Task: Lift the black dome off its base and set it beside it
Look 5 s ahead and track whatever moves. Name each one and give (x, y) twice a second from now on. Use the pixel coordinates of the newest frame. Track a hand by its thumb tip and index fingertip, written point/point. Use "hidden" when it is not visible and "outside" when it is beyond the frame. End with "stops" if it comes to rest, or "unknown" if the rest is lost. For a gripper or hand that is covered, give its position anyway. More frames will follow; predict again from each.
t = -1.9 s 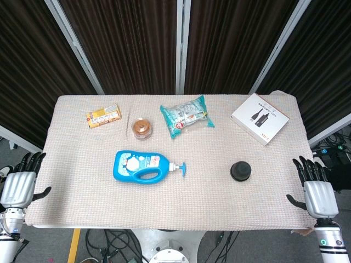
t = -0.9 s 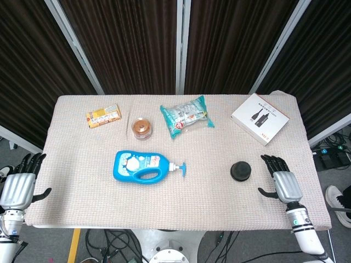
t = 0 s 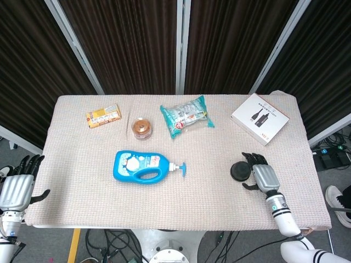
black dome cover: (241, 171) (241, 171) (241, 171) (241, 171) (241, 170) (240, 165) (244, 155) (242, 163) (247, 158) (247, 157) (213, 167)
black round base with white dice: (240, 172) (240, 172) (240, 172) (240, 172) (240, 171) (239, 165) (243, 156) (241, 163) (246, 159) (246, 158) (213, 168)
right robot hand: (243, 184)/(242, 153) (242, 183)/(242, 153) (239, 182)/(241, 152) (238, 181)/(240, 152) (238, 181)/(241, 152) (237, 176)/(238, 150) (239, 168)/(243, 140) (240, 175)/(238, 150) (243, 170)/(245, 144) (243, 169)/(244, 144) (214, 178)/(208, 155)

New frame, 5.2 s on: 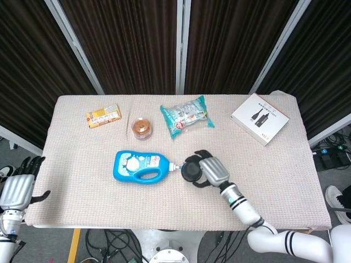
black dome cover: (191, 172) (216, 162) (241, 153) (209, 167) (231, 163) (241, 164) (235, 170) (234, 173) (234, 173) (236, 170) (245, 167)
black round base with white dice: (191, 172) (215, 163) (241, 154) (209, 168) (230, 164) (240, 165) (234, 170) (233, 173) stops
left robot hand: (49, 192)/(44, 157) (52, 193)/(48, 159) (56, 194)/(53, 160) stops
right robot hand: (194, 182)/(185, 160) (216, 174)/(211, 150) (240, 165)/(237, 141) (211, 178)/(204, 156) (231, 175)/(226, 152) (240, 175)/(237, 152) (235, 181)/(230, 158) (234, 185)/(229, 155) (234, 183)/(231, 152) (236, 180)/(233, 149) (244, 177)/(244, 145)

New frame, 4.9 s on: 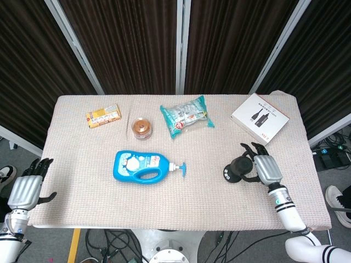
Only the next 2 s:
black dome cover: (241, 166) (258, 170) stops
right robot hand: (241, 176)/(241, 144) (257, 180)/(258, 149) (256, 181)/(257, 147) (270, 176)/(273, 139) (293, 175)/(292, 148)

